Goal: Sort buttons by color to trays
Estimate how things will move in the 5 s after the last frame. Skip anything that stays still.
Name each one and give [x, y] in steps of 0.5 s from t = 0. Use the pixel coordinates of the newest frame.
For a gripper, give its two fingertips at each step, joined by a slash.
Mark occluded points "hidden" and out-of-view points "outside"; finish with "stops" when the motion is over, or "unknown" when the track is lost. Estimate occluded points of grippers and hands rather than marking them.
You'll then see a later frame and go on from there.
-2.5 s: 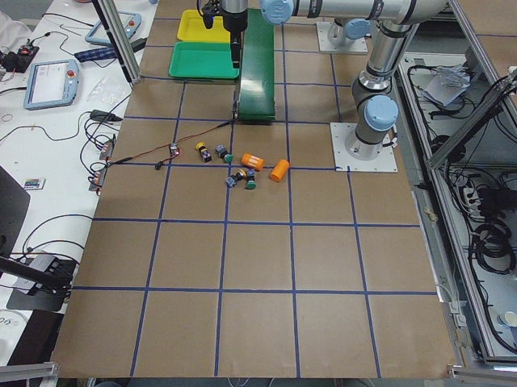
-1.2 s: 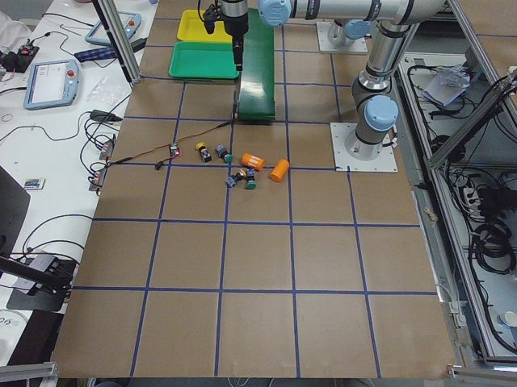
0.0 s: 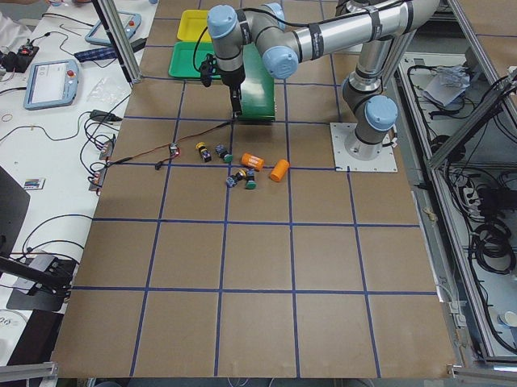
yellow button with blue base: [235, 178] [235, 178] [235, 178] [235, 178] [235, 178] [233, 170] [229, 156] [227, 137] [239, 90] [245, 86] [251, 85]
robot's left gripper: [240, 114]/[239, 95] [239, 154]/[231, 134] [236, 179]/[224, 163] [240, 187]/[227, 172] [240, 189]/[228, 174] [243, 187]/[235, 178] [238, 181]/[232, 175] [231, 140]/[224, 135] [243, 96]/[235, 94] [246, 83]/[237, 83] [258, 89]/[249, 89]

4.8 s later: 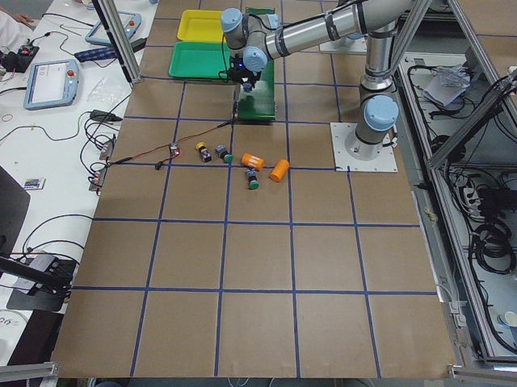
yellow button with blue base: [250, 83] [253, 89] [256, 95] [258, 96] [257, 93] [257, 90] hidden hidden [258, 76] [258, 73] hidden
yellow button with black base: [204, 152] [204, 152] [204, 152] [204, 152] [204, 152] [204, 152] [204, 152] [204, 152] [204, 152] [207, 145] [217, 118]
robot's left gripper: [254, 88]/[245, 88] [260, 90]/[252, 90] [261, 94]/[252, 93] [263, 93]/[246, 93] [258, 90]/[238, 86] [243, 121]/[226, 111] [216, 146]/[212, 128] [200, 161]/[207, 144] [200, 164]/[211, 148] [204, 156]/[208, 151] [214, 120]/[219, 115]
robot's right gripper: outside outside outside outside outside outside outside outside outside outside [252, 0]/outside

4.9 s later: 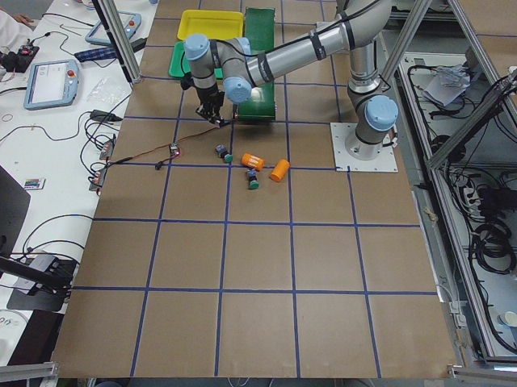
yellow button with black base: [216, 119] [229, 109] [243, 98] [257, 87] [257, 87] [257, 87] hidden hidden hidden [258, 74] hidden
green button: [224, 153] [224, 153] [224, 153] [224, 153] [224, 153] [224, 153] [224, 153] [224, 153] [224, 153] [226, 143] [230, 124]
robot's left gripper: [212, 125]/[217, 120] [236, 95]/[242, 92] [254, 93]/[261, 92] [254, 92]/[261, 91] [250, 90]/[262, 90] [237, 87]/[257, 85] [223, 124]/[241, 114] [216, 149]/[233, 137] [214, 156]/[231, 145] [218, 154]/[226, 150] [216, 138]/[225, 136]
robot's right gripper: outside [251, 15]/[253, 6] [257, 21]/[257, 11] [268, 21]/[262, 12] [275, 17]/[265, 10] [276, 12]/[262, 8] [274, 15]/[258, 13] [275, 19]/[258, 18] stops

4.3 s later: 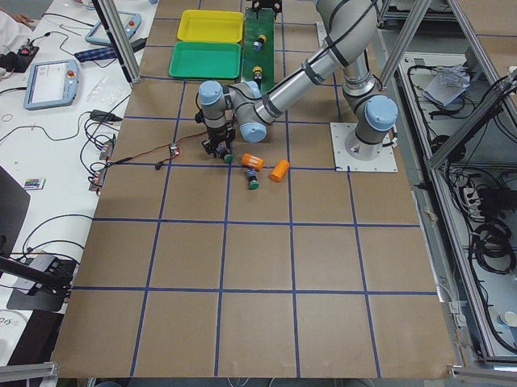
yellow button with blue base: [259, 42] hidden hidden hidden hidden hidden hidden hidden [262, 22] [249, 15] [236, 9]
yellow button with black base: [258, 74] hidden hidden hidden hidden hidden hidden hidden [258, 50] [258, 47] [258, 45]
green button: [224, 153] [228, 133] [232, 113] [237, 102] [243, 100] [249, 97] [252, 93] [253, 88] [253, 84] [253, 81] [253, 79]
robot's left gripper: [214, 157]/[230, 147] [217, 149]/[225, 145] [223, 120]/[232, 120] [240, 97]/[249, 97] [247, 94]/[256, 94] [242, 91]/[261, 91] [229, 114]/[250, 109] [232, 145]/[249, 132] [242, 163]/[255, 147] [247, 167]/[259, 151] [247, 167]/[254, 157]
robot's right gripper: [274, 21]/[258, 20] [272, 21]/[256, 19] [272, 23]/[255, 21] [271, 24]/[255, 22] [273, 26]/[257, 24] [272, 26]/[257, 23] [272, 26]/[256, 23] [272, 26]/[256, 24] [269, 28]/[259, 27] [260, 23]/[255, 21] [240, 11]/[234, 9]

